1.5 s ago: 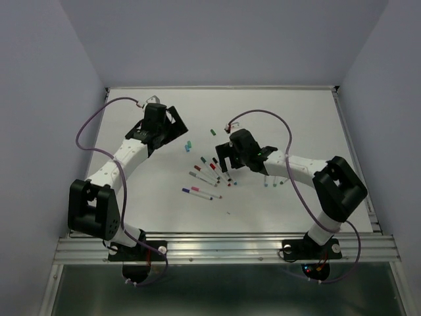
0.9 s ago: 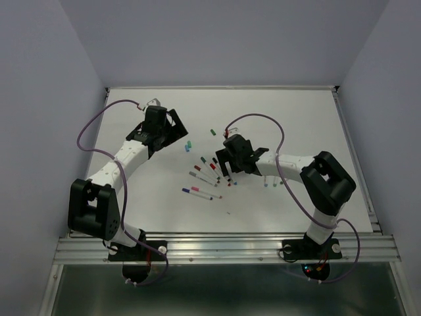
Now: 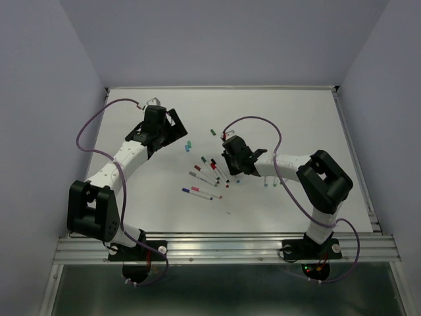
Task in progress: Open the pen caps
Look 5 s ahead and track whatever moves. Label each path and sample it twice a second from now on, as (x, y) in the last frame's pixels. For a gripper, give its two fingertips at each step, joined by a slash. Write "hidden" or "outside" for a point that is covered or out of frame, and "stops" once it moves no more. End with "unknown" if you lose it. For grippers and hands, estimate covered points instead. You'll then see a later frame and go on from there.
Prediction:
white pen with blue end: (232, 171) (227, 164) (223, 157) (220, 153) (219, 153) (218, 152) (216, 150) (216, 150) (223, 169) (238, 193) (250, 179)
blue pen cap: hidden hidden (215, 142) (214, 140) hidden hidden hidden hidden hidden hidden (179, 142)
robot's left gripper: (167, 140)/(185, 131) (185, 137)/(202, 132) (203, 135)/(216, 132) (210, 136)/(218, 134) (215, 137)/(216, 137) (213, 135)/(214, 135) (212, 135)/(214, 134) (212, 135)/(213, 135) (203, 110)/(204, 109) (177, 103)/(179, 102) (176, 138)/(177, 137)
robot's right gripper: (230, 170)/(231, 169) (230, 168)/(231, 168) (219, 152)/(219, 152) (216, 149)/(216, 149) (216, 148)/(216, 148) (213, 147)/(214, 146) (212, 146)/(215, 145) (212, 146)/(213, 146) (219, 173)/(220, 172) (232, 178)/(233, 177) (248, 167)/(249, 167)

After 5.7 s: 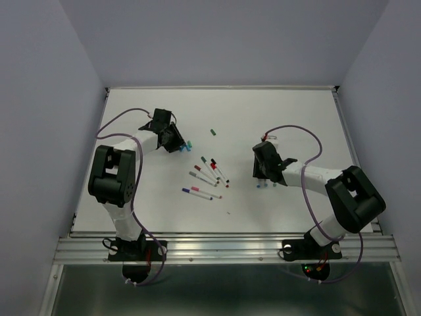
white pen with black end: (220, 171) (220, 171) (220, 171) (220, 171) (222, 170) (226, 167) (220, 157) (216, 151) (214, 150) (212, 149) (210, 147)
black pen cap: (213, 161) (213, 161) (213, 161) (213, 161) hidden (218, 157) (213, 145) (209, 139) (207, 138) (207, 136) (204, 135)
robot's left gripper: (180, 148)/(185, 145) (173, 141)/(189, 131) (166, 134)/(183, 125) (166, 136)/(183, 126) (166, 136)/(183, 126) (166, 136)/(184, 127) (188, 137)/(203, 132) (201, 137)/(214, 133) (209, 133)/(212, 133) (209, 133)/(211, 132) (206, 130)/(208, 130)
robot's right gripper: (255, 171)/(261, 171) (236, 163)/(256, 159) (222, 169)/(239, 158) (223, 174)/(239, 162) (219, 171)/(231, 161) (224, 167)/(225, 166) (219, 154)/(221, 153) (212, 149)/(214, 148) (210, 149)/(212, 147) (209, 147)/(211, 146) (206, 145)/(208, 144)

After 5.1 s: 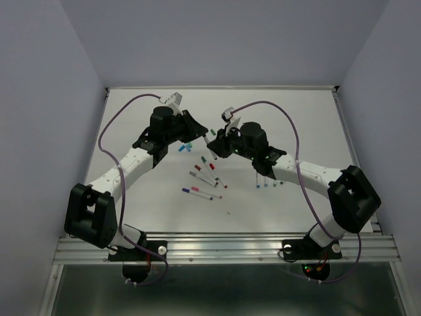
white pen with black end: (210, 147) (220, 198) (239, 173) (248, 173) stops
black pen cap: (204, 134) (171, 90) (175, 136) (180, 150) (186, 154) (193, 153) stops
white pen with red end: (219, 177) (219, 177) (219, 177) (219, 177) (219, 177) (219, 177) (219, 177) (219, 177) (222, 173) (223, 170) (217, 154)
red pen cap: (212, 167) (212, 167) (212, 167) (212, 167) (212, 167) (212, 167) (212, 167) (212, 167) (213, 164) (215, 160) (210, 142)
robot's left gripper: (204, 129)/(206, 129) (166, 70)/(168, 69) (174, 134)/(176, 133) (179, 150)/(181, 149) (179, 157)/(187, 152) (173, 153)/(190, 144) (165, 140)/(184, 131) (165, 140)/(183, 131) (165, 140)/(183, 131) (181, 139)/(197, 132) (199, 137)/(213, 132)
robot's right gripper: (206, 147)/(208, 145) (218, 205)/(219, 204) (237, 172)/(239, 172) (246, 172)/(249, 172) (241, 169)/(254, 169) (226, 172)/(243, 163) (222, 184)/(237, 170) (219, 180)/(232, 170) (219, 173)/(221, 172) (224, 171)/(226, 170) (215, 155)/(217, 153)

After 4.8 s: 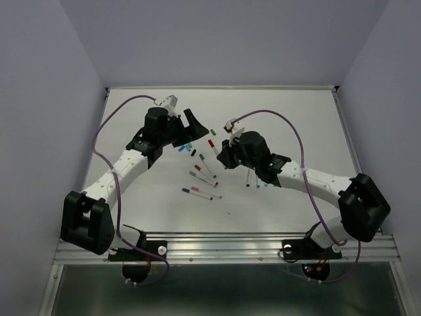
white pen with red end: (218, 155) (215, 153) (213, 151) (212, 153) (205, 133) (203, 128) (214, 153) (225, 177) (243, 171) (248, 170) (251, 172)
robot's left gripper: (192, 137)/(208, 131) (202, 138)/(214, 134) (207, 137)/(211, 135) (208, 138)/(210, 137) (199, 110)/(201, 109) (195, 116)/(197, 115) (204, 125)/(206, 124) (205, 122)/(207, 121) (187, 119)/(189, 118) (180, 149)/(182, 147) (179, 152)/(184, 150)
robot's right gripper: (217, 156)/(219, 155) (213, 152)/(215, 151) (211, 149)/(213, 148) (209, 155)/(210, 154) (216, 214)/(216, 214) (211, 174)/(219, 169) (205, 141)/(208, 140) (221, 175)/(223, 174) (237, 179)/(239, 179) (251, 173)/(253, 174) (251, 175)/(257, 175)

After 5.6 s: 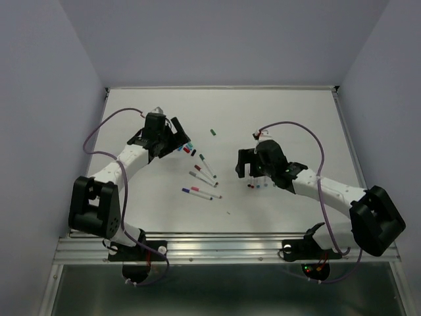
white pen with dark green end: (209, 167) (209, 167) (209, 167) (214, 165) (220, 168) (214, 155) (212, 154) (210, 154) (186, 103) (206, 138) (214, 144)
dark green pen cap: (201, 157) (201, 157) hidden hidden (213, 159) (206, 143) (205, 142) (204, 142) hidden hidden hidden
robot's left gripper: (173, 149)/(189, 140) (161, 143)/(178, 131) (157, 146)/(174, 133) (156, 146)/(173, 133) (169, 142)/(185, 132) (193, 141)/(206, 135) (205, 139)/(207, 138) (203, 139)/(205, 138) (174, 91)/(176, 90) (197, 124)/(199, 122) (208, 130)/(210, 129)
robot's right gripper: (236, 168)/(256, 165) (205, 160)/(223, 151) (204, 167)/(221, 158) (212, 164)/(215, 163) (218, 166)/(219, 165) (211, 152)/(213, 151) (208, 151)/(209, 150) (207, 154)/(208, 153) (217, 207)/(217, 207) (214, 155)/(218, 152) (212, 146)/(214, 145)

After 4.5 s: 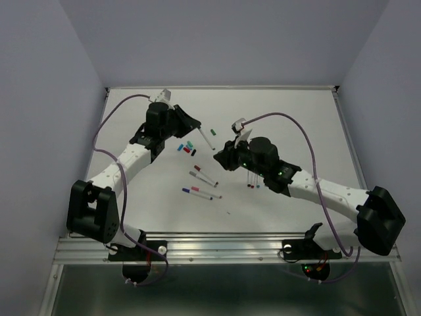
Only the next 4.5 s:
white pen with dark green end: (206, 138) (214, 144) (222, 154) (237, 167) (255, 173) (263, 175) stops
dark green pen cap: hidden hidden hidden (182, 131) (180, 145) hidden hidden (189, 155) stops
robot's left gripper: (197, 124)/(199, 122) (208, 130)/(210, 129) (214, 138)/(216, 137) (180, 110)/(182, 109) (177, 150)/(179, 149) (181, 158)/(183, 157) (176, 161)/(190, 153) (167, 146)/(185, 136) (163, 153)/(181, 142) (163, 153)/(181, 142)
robot's right gripper: (214, 155)/(218, 152) (212, 146)/(214, 145) (218, 162)/(220, 161) (233, 188)/(234, 187) (254, 173)/(256, 174) (260, 175)/(263, 175) (250, 172)/(268, 172) (215, 172)/(233, 161) (204, 173)/(219, 161) (204, 175)/(219, 163)

